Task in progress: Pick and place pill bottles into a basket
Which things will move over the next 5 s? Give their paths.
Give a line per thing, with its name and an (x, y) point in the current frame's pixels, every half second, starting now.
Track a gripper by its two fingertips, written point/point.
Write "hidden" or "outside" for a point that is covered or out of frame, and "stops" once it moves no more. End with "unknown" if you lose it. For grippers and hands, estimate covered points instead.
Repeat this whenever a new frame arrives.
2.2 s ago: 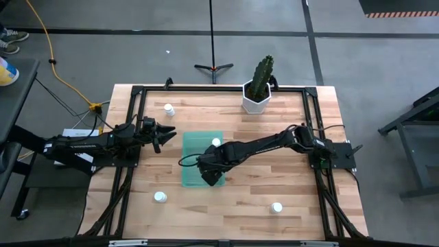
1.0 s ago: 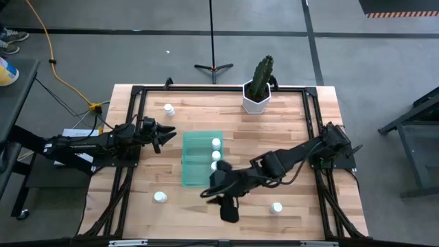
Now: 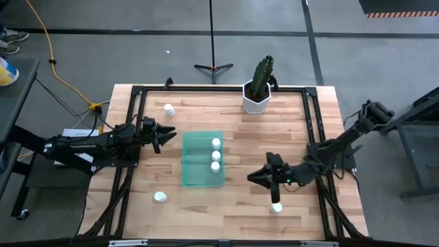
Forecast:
white pill bottle: (276, 208) (276, 208) (276, 208) (276, 208) hidden hidden (254, 178) (226, 145) (220, 139) stops
robot's left gripper: (175, 128)/(176, 134) (175, 127)/(176, 133) (175, 127)/(176, 132) (174, 126)/(176, 131) (174, 126)/(176, 131) (174, 126)/(176, 131) (174, 126)/(176, 130) (174, 125)/(174, 132) (185, 125)/(183, 140) (209, 132)/(207, 147) (219, 133)/(217, 148)
robot's right gripper: (247, 180)/(247, 178) (266, 202)/(265, 188) (280, 213)/(277, 198) (277, 216)/(275, 201) (275, 216)/(274, 202) (274, 212)/(274, 204) (252, 182)/(254, 175) (222, 150)/(223, 144) (218, 141)/(220, 135) stops

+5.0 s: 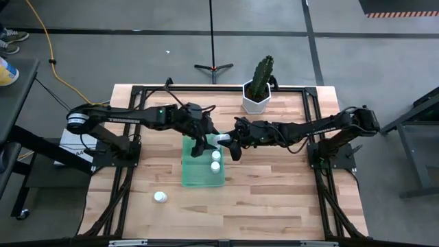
white pill bottle: (220, 139) (220, 139) (221, 139) (220, 138) (217, 133) (214, 129) (212, 122) (212, 115) (211, 110) (215, 113) (224, 112)
robot's left gripper: (219, 133)/(217, 148) (220, 132)/(219, 147) (223, 131)/(222, 146) (223, 133)/(221, 145) (222, 134)/(221, 143) (215, 125)/(215, 135) (213, 118)/(211, 126) (217, 113)/(216, 122) (216, 108)/(215, 116) (221, 112)/(220, 120) (230, 111)/(229, 120)
robot's right gripper: (218, 141)/(221, 136) (218, 142)/(221, 137) (219, 143)/(222, 138) (218, 142)/(221, 137) (218, 142)/(221, 136) (221, 125)/(227, 114) (222, 123)/(225, 109) (222, 122)/(224, 109) (222, 124)/(224, 110) (223, 117)/(224, 105) (223, 119)/(224, 107)

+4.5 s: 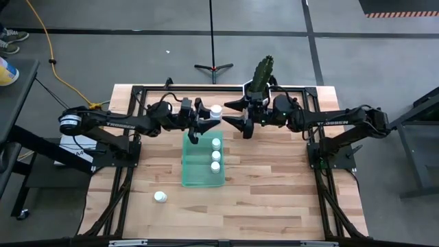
white pill bottle: (215, 113) (224, 112) (226, 112) (226, 113) (225, 113) (224, 114) (224, 113) (224, 113) (225, 119) stops
robot's left gripper: (221, 112)/(220, 120) (230, 111)/(229, 120) (231, 113)/(229, 121) (231, 115)/(229, 123) (231, 116)/(229, 126) (229, 116)/(226, 126) (225, 114)/(222, 124) (220, 111)/(216, 119) (220, 107)/(216, 115) (222, 108)/(220, 117) (223, 106)/(223, 117)
robot's right gripper: (223, 117)/(224, 105) (223, 119)/(224, 107) (223, 117)/(224, 107) (223, 115)/(224, 108) (223, 116)/(224, 110) (223, 115)/(223, 109) (223, 114)/(224, 108) (224, 114)/(224, 107) (223, 122)/(224, 115) stops

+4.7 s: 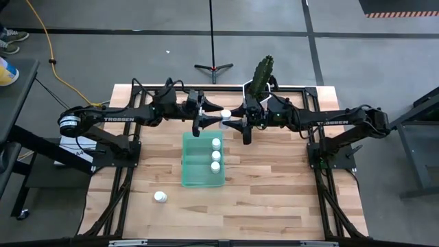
white pill bottle: (225, 119) (225, 119) (225, 119) (225, 119) (225, 119) (224, 119) (218, 118) (211, 116) (205, 126) (198, 137) (201, 141)
robot's left gripper: (223, 107)/(222, 118) (227, 108)/(227, 118) (230, 109)/(229, 119) (229, 112)/(229, 119) (229, 111)/(229, 119) (230, 111)/(229, 119) (226, 105)/(225, 113) (216, 108)/(215, 116) (203, 120)/(204, 128) (201, 130)/(203, 137) (204, 136)/(205, 143)
robot's right gripper: (223, 121)/(224, 114) (223, 121)/(224, 114) (223, 122)/(224, 115) (223, 122)/(224, 115) (223, 122)/(224, 115) (223, 122)/(224, 113) (223, 126)/(224, 116) (225, 132)/(226, 123) (230, 132)/(230, 124) stops

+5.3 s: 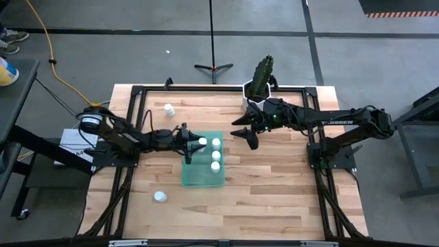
robot's left gripper: (205, 138)/(207, 145) (209, 140)/(210, 147) (209, 139)/(211, 146) (209, 138)/(211, 147) (210, 135)/(212, 145) (202, 127)/(201, 136) (185, 114)/(188, 120) (168, 103)/(179, 110) (160, 104)/(172, 109) (163, 105)/(175, 111) (164, 108)/(174, 113)

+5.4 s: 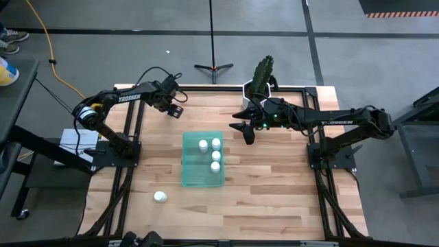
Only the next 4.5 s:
robot's left gripper: (166, 109)/(173, 113) (166, 107)/(174, 111) (166, 106)/(175, 111) (168, 106)/(175, 109) (174, 110)/(180, 115) (190, 118)/(196, 124) (194, 138)/(200, 146) (195, 148)/(200, 157) (195, 151)/(200, 160) (195, 152)/(200, 162)

